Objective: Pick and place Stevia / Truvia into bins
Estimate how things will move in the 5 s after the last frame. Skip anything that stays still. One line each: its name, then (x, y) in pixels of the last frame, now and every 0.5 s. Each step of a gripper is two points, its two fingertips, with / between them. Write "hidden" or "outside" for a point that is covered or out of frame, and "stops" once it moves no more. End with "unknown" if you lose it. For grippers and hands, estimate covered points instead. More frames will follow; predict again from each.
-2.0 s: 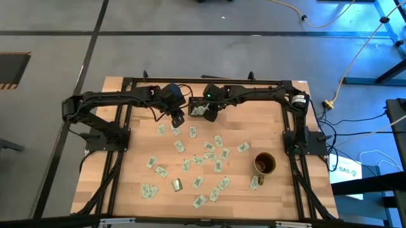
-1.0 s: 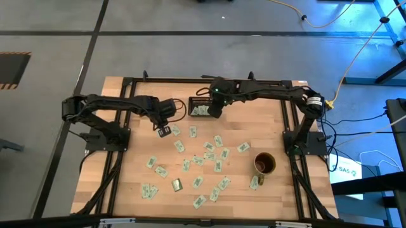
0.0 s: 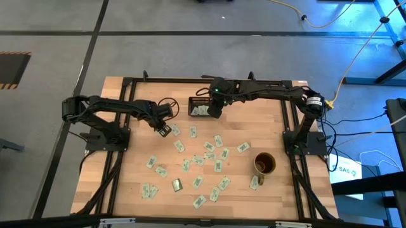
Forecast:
green sweetener packet: (161, 129) (161, 129) (162, 129) (164, 129) (175, 121) (190, 112) (197, 110) stops
robot's left gripper: (160, 124)/(162, 126) (163, 125)/(165, 127) (163, 126)/(165, 128) (167, 126)/(167, 126) (179, 119)/(179, 119) (197, 103)/(197, 103) (200, 106)/(201, 106) (201, 103)/(202, 105) (202, 101)/(203, 102) stops
robot's right gripper: (212, 104)/(214, 101) (212, 104)/(214, 101) (212, 104)/(214, 101) (211, 108)/(213, 105) (218, 122)/(219, 118) (223, 121)/(224, 117) (237, 134)/(238, 130) (244, 143)/(245, 140) (246, 145)/(247, 141) (246, 147)/(247, 144) (248, 146)/(248, 145)

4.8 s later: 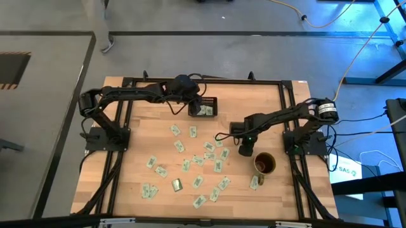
green sweetener packet: (243, 147) (242, 147) (227, 126) (215, 115) (206, 111) (201, 109) stops
robot's left gripper: (202, 98)/(203, 100) (202, 98)/(203, 100) (194, 99)/(195, 101) (186, 100)/(187, 102) (184, 102)/(185, 104) (184, 102)/(185, 104) (178, 112)/(179, 114) (171, 122)/(173, 125) (171, 126)/(173, 129) (170, 128)/(172, 130) (170, 127)/(170, 127)
robot's right gripper: (248, 147)/(248, 145) (247, 145)/(247, 145) (233, 127)/(233, 127) (213, 104)/(213, 104) (209, 106)/(209, 106) (208, 108)/(209, 106) (212, 104)/(213, 100) (211, 100)/(213, 97) (211, 100)/(213, 97) (211, 101)/(213, 97) (213, 104)/(215, 100)

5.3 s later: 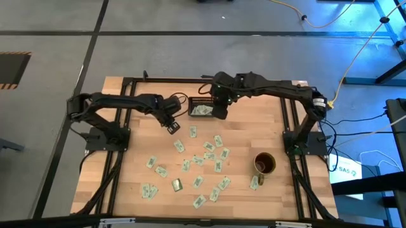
green sweetener packet: hidden (192, 115) (195, 111) (200, 108) stops
green sweetener packet: (218, 141) (218, 141) (218, 141) (218, 141) (218, 141) (218, 141) (218, 141) (218, 140) (219, 136) (213, 113) (206, 104)
robot's left gripper: (172, 123)/(172, 123) (189, 113)/(189, 113) (195, 108)/(195, 108) (198, 105)/(199, 105) (196, 104)/(197, 105) (198, 107)/(199, 108) (198, 107)/(199, 108) (198, 107)/(199, 108) (198, 107)/(199, 108) (196, 100)/(197, 102) (195, 109)/(195, 110)
robot's right gripper: (215, 107)/(216, 104) (214, 120)/(215, 116) (216, 136)/(216, 132) (219, 137)/(220, 134) (217, 138)/(218, 135) (218, 139)/(219, 135) (220, 138)/(220, 137) (221, 137)/(221, 137) (220, 134)/(220, 134) (214, 105)/(214, 105) (208, 100)/(208, 100)

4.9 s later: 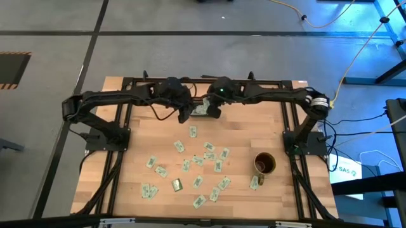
robot's left gripper: (195, 106)/(196, 108) (195, 111)/(195, 113) (195, 111)/(195, 113) (195, 113)/(195, 115) (192, 126)/(191, 128) (193, 129)/(191, 131) (192, 132)/(191, 133) (191, 133)/(191, 133) (190, 137)/(189, 140) (189, 138)/(188, 139) (188, 132)/(188, 132)
robot's right gripper: (207, 99)/(207, 99) (207, 103)/(207, 103) (207, 105)/(208, 103) (211, 104)/(212, 102) (213, 106)/(214, 104) (222, 107)/(224, 105) (222, 103)/(224, 101) (222, 105)/(223, 102) stops

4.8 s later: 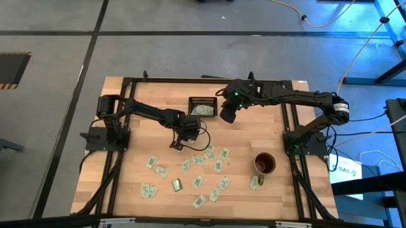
robot's left gripper: (188, 137)/(188, 137) (194, 115)/(194, 115) (196, 109)/(196, 109) (195, 108)/(195, 109) (199, 105)/(200, 106) (201, 109)/(202, 111) (202, 111)/(203, 113) (202, 111)/(203, 113) (202, 111)/(203, 113) (202, 111)/(203, 112) (196, 112)/(196, 113)
robot's right gripper: (221, 107)/(223, 105) (221, 107)/(223, 104) (221, 106)/(222, 104) (221, 106)/(222, 104) (224, 128)/(225, 126) (224, 148)/(223, 145) (225, 153)/(225, 151) (224, 155)/(224, 150) (225, 155)/(225, 151) (226, 153)/(226, 153) (224, 130)/(224, 130)

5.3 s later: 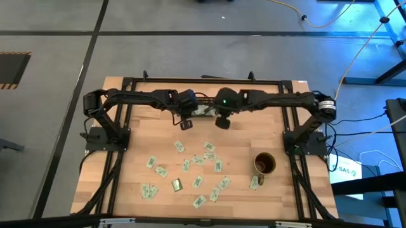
green sweetener packet: (214, 112) (207, 110) stops
green sweetener packet: (180, 146) (180, 146) (180, 146) (180, 146) (180, 146) (180, 146) (180, 146) (180, 146) (183, 139) (189, 126) (194, 117)
robot's left gripper: (191, 114)/(191, 115) (181, 118)/(181, 119) (179, 120)/(180, 121) (179, 136)/(179, 137) (179, 144)/(179, 145) (180, 144)/(179, 147) (180, 142)/(179, 145) (179, 144)/(178, 146) (177, 142)/(177, 142) (197, 117)/(197, 117) (198, 106)/(198, 106)
robot's right gripper: (216, 111)/(216, 110) (210, 107)/(210, 106) (208, 107)/(209, 104) (208, 107)/(209, 104) (209, 107)/(210, 104) (209, 108)/(210, 105) (209, 108)/(210, 105) (209, 108)/(210, 105) (212, 106)/(213, 103) (217, 110)/(218, 107) (215, 116)/(216, 113)

